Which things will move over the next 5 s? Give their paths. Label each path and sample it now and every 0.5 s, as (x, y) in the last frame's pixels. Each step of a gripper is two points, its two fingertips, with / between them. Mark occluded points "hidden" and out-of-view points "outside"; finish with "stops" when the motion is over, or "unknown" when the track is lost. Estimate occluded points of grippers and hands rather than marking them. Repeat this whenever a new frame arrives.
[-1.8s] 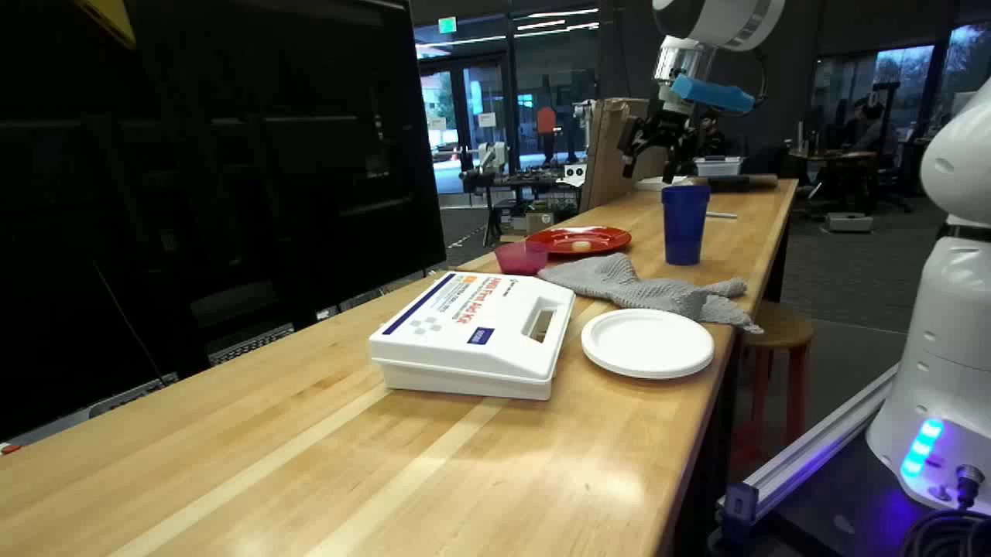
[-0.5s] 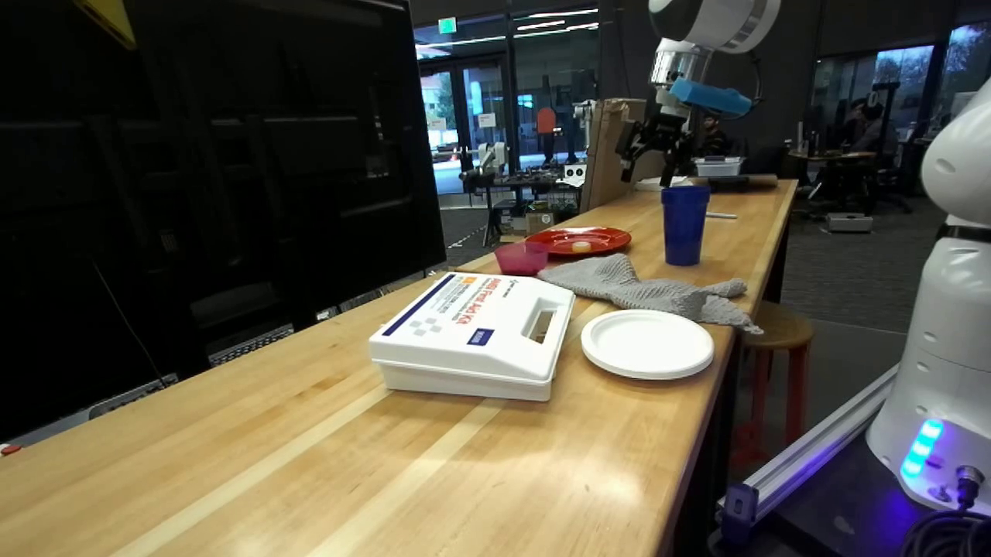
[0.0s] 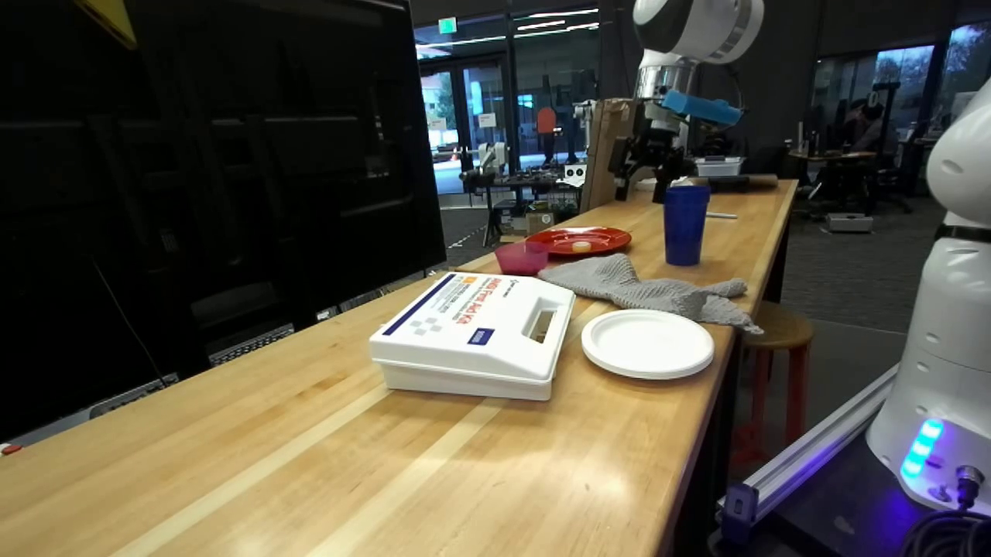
gripper: (656, 205)/(622, 203) (656, 219)/(624, 216) (660, 231)/(632, 227) (671, 243)/(643, 237) (675, 253)/(643, 244) (684, 264)/(651, 253) (673, 267)/(641, 261) (641, 257)/(609, 258) (619, 244)/(587, 247) (602, 227)/(570, 231) (594, 221)/(562, 224)

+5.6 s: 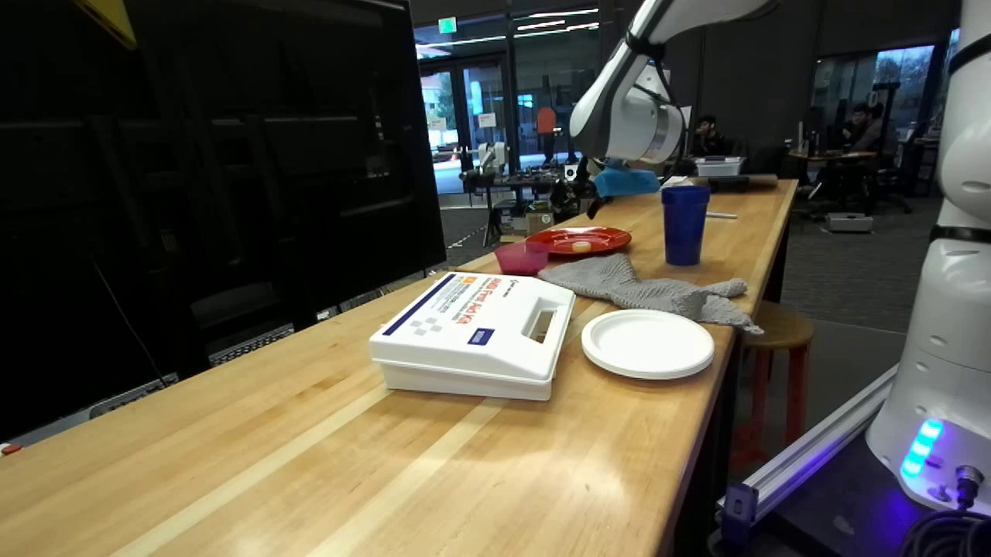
gripper: (588, 218)/(557, 220) (584, 220)/(553, 221) (590, 231)/(559, 232) (590, 230)/(559, 232) (595, 231)/(563, 235) (595, 237)/(564, 241) (597, 244)/(572, 248) (590, 244)/(574, 247) stops

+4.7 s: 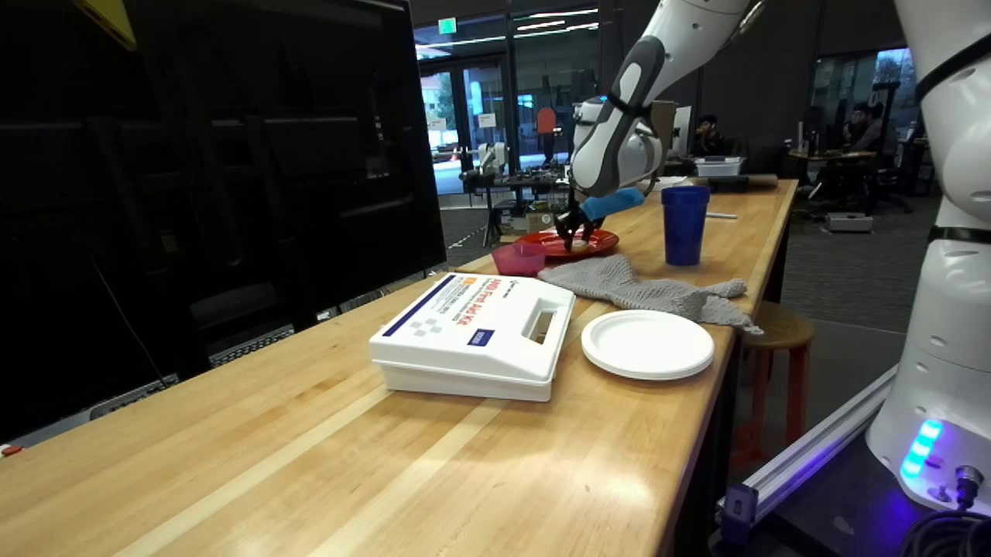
yellowish tape roll: (579, 244) (577, 244) (572, 232) (577, 227) (594, 247) (622, 255) (636, 258) (640, 262) (645, 272) (653, 285) (661, 299)
gripper: (584, 243)/(569, 248) (584, 243)/(568, 248) (577, 226)/(561, 230) (579, 228)/(563, 232) (597, 248)/(580, 254) (623, 255)/(607, 260) (639, 265)/(624, 270) (634, 260)/(619, 265) (640, 278)/(625, 281) (670, 294)/(653, 295) (670, 305)/(655, 306)

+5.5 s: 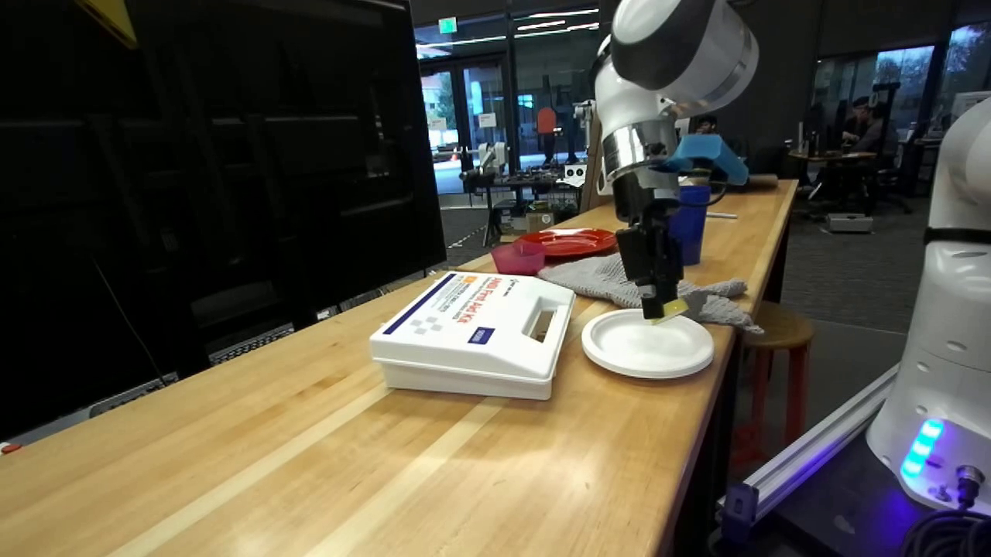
yellowish tape roll: (669, 311) (662, 327) (646, 330) (639, 334) (646, 351) stops
gripper: (670, 318)/(656, 320) (666, 337)/(655, 341) (643, 335)/(633, 340) (637, 328)/(626, 336) (635, 323)/(630, 332) (634, 318)/(638, 331) (630, 299)/(644, 319) (617, 280)/(627, 300) stops

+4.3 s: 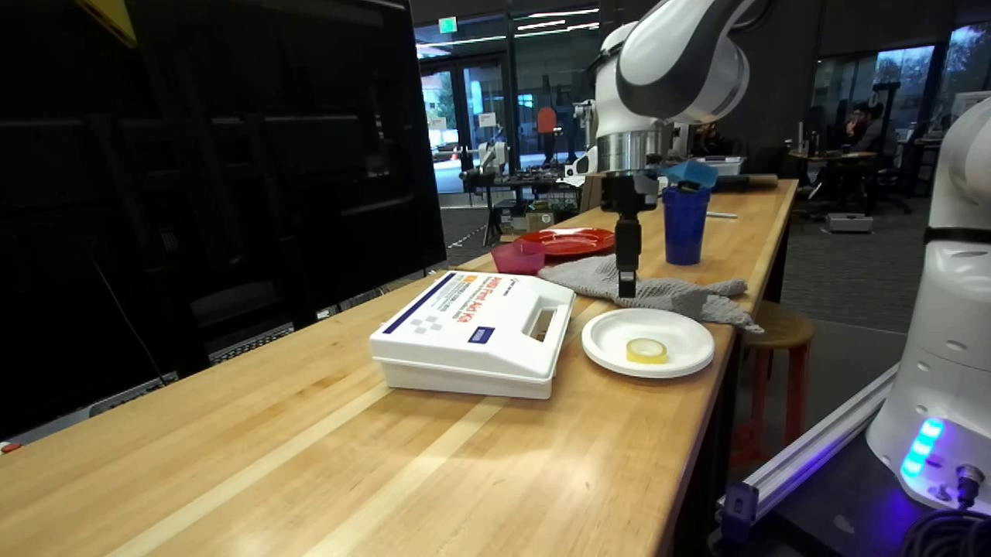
yellowish tape roll: (646, 351) (646, 351) (646, 351) (646, 351) (646, 351) (646, 351) (646, 351) (632, 354) (624, 358) (627, 361) (640, 361)
gripper: (628, 287)/(628, 299) (624, 285)/(625, 297) (619, 288)/(620, 299) (614, 299)/(619, 310) (616, 306)/(624, 317) (619, 313)/(628, 324) (622, 324)/(627, 331) (622, 328)/(623, 331) (619, 330)/(620, 332) (626, 330)/(627, 332) (632, 323)/(635, 323)

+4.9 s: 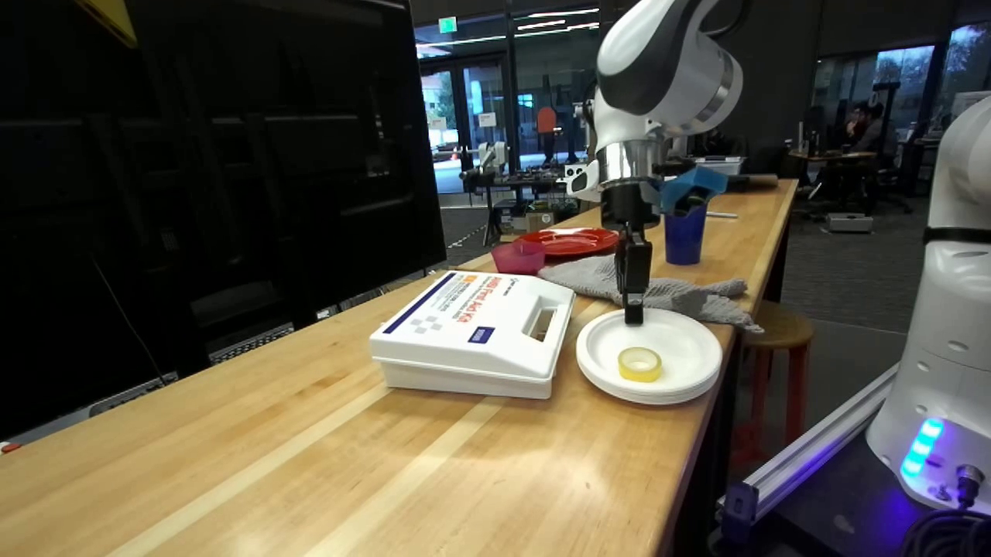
yellowish tape roll: (639, 364) (643, 355) (647, 347) (659, 342) (674, 333) (659, 332) (643, 344) (637, 352) (639, 356) stops
stack of white paper plates: (649, 356) (651, 352) (654, 349) (664, 349) (677, 350) (663, 346) (648, 344) (643, 345) (645, 349) stops
gripper: (632, 326)/(634, 326) (631, 317)/(634, 317) (632, 311)/(635, 310) (641, 313)/(645, 312) (646, 310)/(651, 306) (638, 308)/(642, 305) (623, 315)/(626, 313) (621, 323)/(627, 322) (619, 321)/(632, 319) (622, 324)/(636, 324) (625, 333)/(639, 335)

